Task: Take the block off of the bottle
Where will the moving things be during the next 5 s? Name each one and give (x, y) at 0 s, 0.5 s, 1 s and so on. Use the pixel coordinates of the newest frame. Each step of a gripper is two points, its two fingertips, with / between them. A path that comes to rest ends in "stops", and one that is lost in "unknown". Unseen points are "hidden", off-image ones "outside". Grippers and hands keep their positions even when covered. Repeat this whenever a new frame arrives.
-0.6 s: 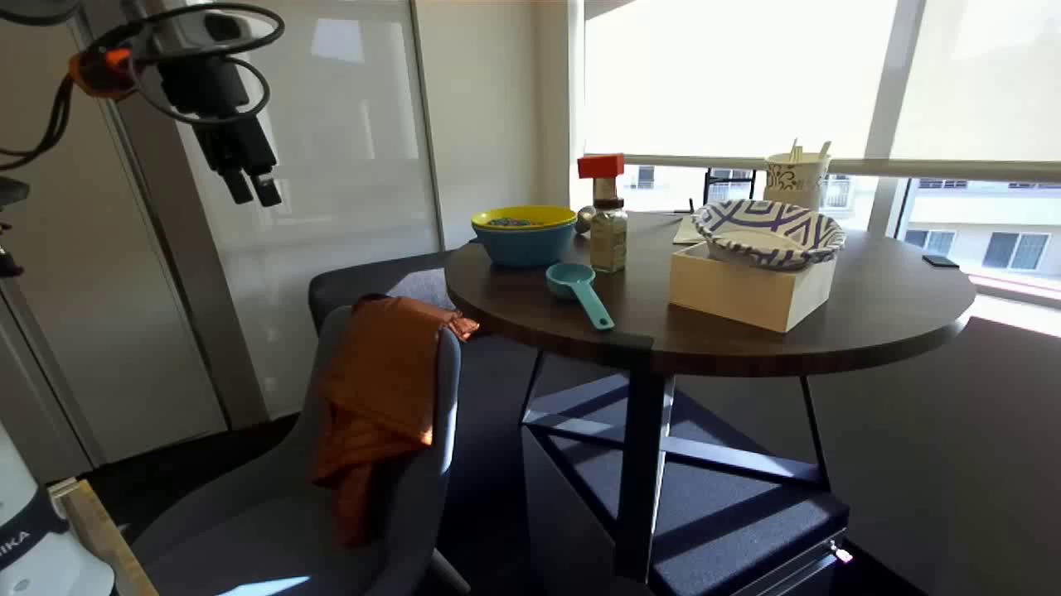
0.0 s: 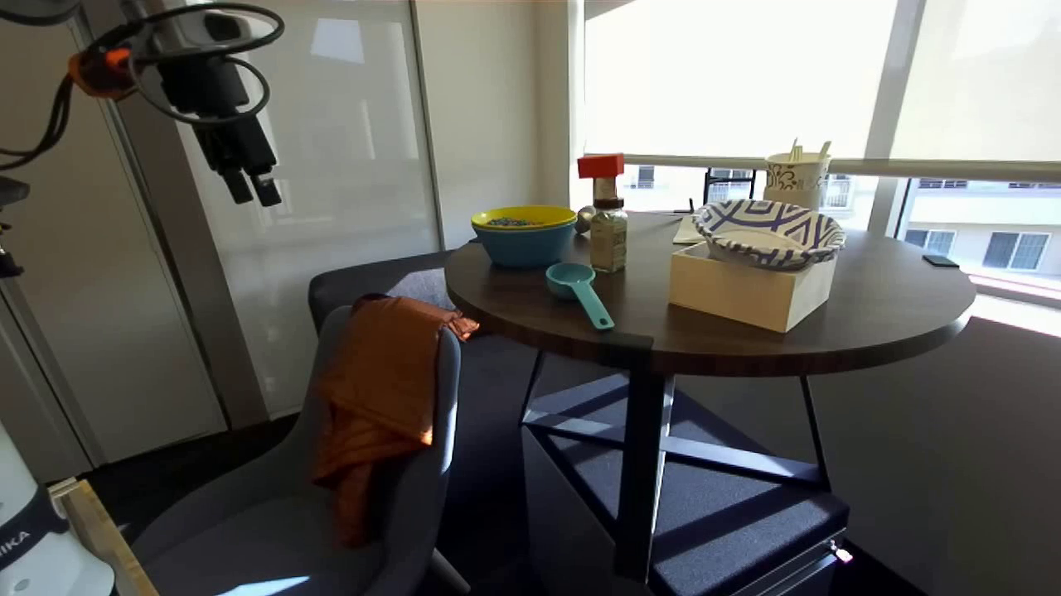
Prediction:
gripper: (273, 203)/(248, 201) (315, 171)/(299, 163) (385, 102)/(380, 97) (414, 87)/(420, 84) (414, 85)/(436, 86) (472, 94)/(496, 95) (499, 97)/(516, 96) (531, 112)/(550, 109) (564, 145)/(580, 138) (568, 161)/(586, 152) (581, 165)/(602, 154)

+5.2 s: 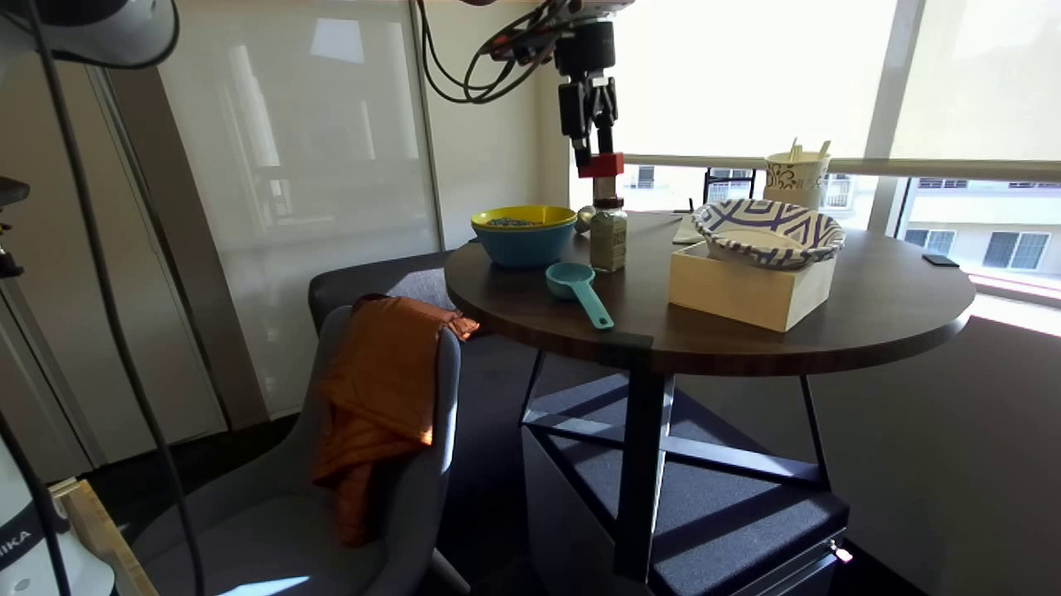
red block: (600, 166) (600, 166) (600, 166) (601, 155) (618, 152) (625, 158) (620, 170) (618, 197) (620, 225) (627, 252) (628, 272)
gripper: (585, 166)/(606, 155) (594, 174)/(615, 164) (598, 175)/(611, 170) (600, 163)/(608, 162) (610, 158)/(619, 157) (652, 175)/(651, 170) (619, 176)/(612, 171) (617, 198)/(607, 193) (633, 232)/(622, 226) (635, 264)/(625, 257) (642, 273)/(623, 260)

